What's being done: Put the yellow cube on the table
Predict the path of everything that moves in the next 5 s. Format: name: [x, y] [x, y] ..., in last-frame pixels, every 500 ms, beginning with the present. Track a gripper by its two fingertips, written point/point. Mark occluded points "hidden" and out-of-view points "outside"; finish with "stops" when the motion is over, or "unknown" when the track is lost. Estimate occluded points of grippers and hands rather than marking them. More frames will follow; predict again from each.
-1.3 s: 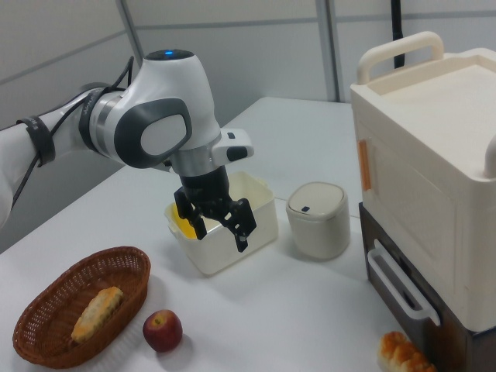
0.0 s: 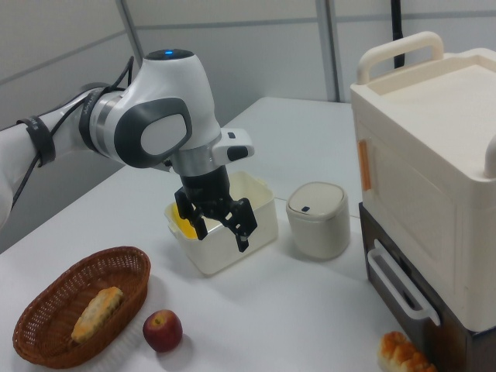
yellow cube: hidden hidden hidden hidden hidden hidden hidden hidden hidden [303, 363] [290, 349]
gripper: [244, 249]/[206, 238] [261, 242]/[218, 241] [289, 271]/[241, 286] [335, 299]/[292, 321] [349, 307]/[305, 328] [330, 343]/[276, 345] outside outside outside outside [269, 297]/[240, 290]

